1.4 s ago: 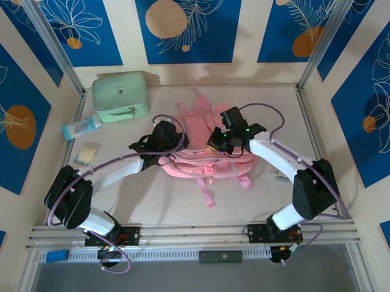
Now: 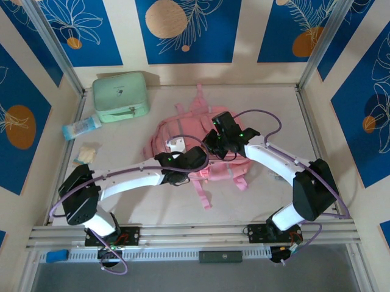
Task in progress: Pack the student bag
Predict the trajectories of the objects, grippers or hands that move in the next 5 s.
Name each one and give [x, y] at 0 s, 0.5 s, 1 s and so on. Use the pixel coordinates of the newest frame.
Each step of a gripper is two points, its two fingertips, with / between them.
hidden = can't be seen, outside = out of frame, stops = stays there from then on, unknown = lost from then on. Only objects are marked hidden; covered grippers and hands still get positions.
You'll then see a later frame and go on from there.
robot's left gripper: [174, 162]/[195, 156] [167, 165]/[186, 157] [174, 160]/[190, 159] [175, 156]/[185, 159] [178, 154]/[183, 156] [180, 155]/[181, 155] [195, 160]/[196, 161] [200, 161]/[200, 161] [200, 163]/[200, 163] [191, 164]/[192, 164] [193, 166]/[194, 166]
robot's right gripper: [204, 147]/[205, 147] [203, 146]/[203, 146] [203, 146]/[203, 146] [203, 146]/[203, 146] [203, 146]/[203, 146] [206, 144]/[206, 144] [214, 134]/[215, 134] [208, 144]/[215, 149] [207, 150]/[208, 150] [222, 148]/[223, 149] [210, 154]/[217, 160]

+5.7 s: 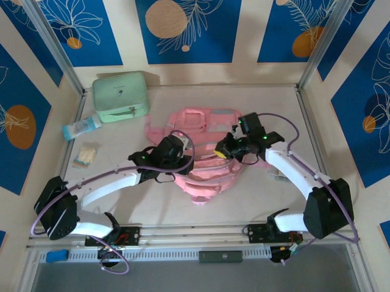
small clear gray packet: [284, 176] [284, 176] [284, 176] [284, 176] [283, 176] [279, 168] [280, 165] [281, 165] [279, 163] [272, 163] [263, 163]
robot's left gripper: [191, 163]/[192, 164] [177, 155]/[178, 155] [173, 159]/[178, 159] [179, 169]/[188, 170] [190, 170]/[201, 173] [190, 169]/[202, 172] [190, 168]/[203, 171] [187, 166]/[201, 170] [186, 165]/[201, 169] [177, 159]/[193, 163] [190, 146]/[203, 160]
robot's right gripper: [217, 151]/[217, 151] [226, 145]/[227, 146] [232, 142]/[239, 149] [262, 159]/[277, 176] [276, 165]/[286, 184] [274, 162]/[284, 174] [274, 162]/[283, 169] [272, 165]/[283, 175] [273, 166]/[280, 171] [262, 160]/[270, 164] [250, 162]/[259, 165]

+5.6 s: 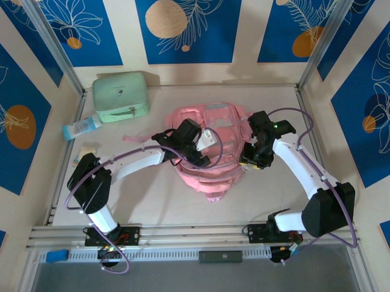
small clear gray packet: [252, 164] [246, 162] [239, 160] [232, 156] [225, 152] [223, 150] hidden hidden hidden hidden hidden
robot's left gripper: [198, 142]/[208, 160] [199, 139]/[203, 148] [205, 142]/[206, 143] [216, 143]/[217, 143] [216, 142]/[216, 142] [216, 143]/[216, 143] [214, 144]/[221, 145] [186, 152]/[194, 150] [187, 155]/[194, 151] [184, 156]/[190, 152] [183, 157]/[189, 153]
robot's right gripper: [245, 163]/[253, 166] [243, 164]/[251, 166] [235, 163]/[243, 165] [228, 152]/[236, 155] [227, 148]/[237, 154] [227, 144]/[229, 146] [231, 142]/[233, 143] [222, 169]/[231, 169] [208, 170]/[219, 171] [199, 173]/[208, 175] [196, 168]/[204, 171]

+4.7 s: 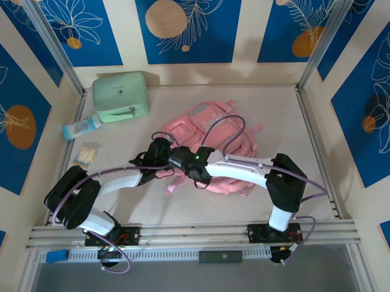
pink backpack: [209, 147] [209, 147] [209, 146] [209, 145] [209, 145] [208, 145] [204, 146] [199, 148] [197, 153] stops
robot's left gripper: [184, 156]/[190, 152] [183, 158]/[189, 154] [183, 160]/[189, 156] [177, 149]/[182, 145] [185, 157]/[190, 151] [195, 164]/[198, 159] [196, 161]/[196, 161] [178, 156]/[178, 156] [163, 147]/[165, 145] [161, 168]/[167, 159] [166, 158]/[167, 156]
robot's right gripper: [196, 170]/[205, 173] [197, 169]/[203, 172] [202, 172]/[202, 172] [212, 168]/[212, 168] [209, 170]/[209, 170] [209, 171]/[209, 171] [213, 169]/[213, 169] [232, 156]/[232, 156] [209, 174]/[209, 174] [207, 174]/[207, 174] [210, 172]/[210, 172]

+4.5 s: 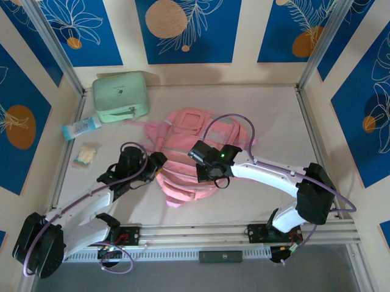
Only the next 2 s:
robot's left gripper: [161, 168]/[167, 159] [166, 158]/[167, 156] [164, 151]/[164, 151] [125, 143]/[145, 135] [110, 150]/[132, 150]
robot's right gripper: [207, 174]/[207, 174] [210, 172]/[210, 172] [217, 159]/[218, 159] [248, 135]/[266, 138] [261, 144]/[281, 150]

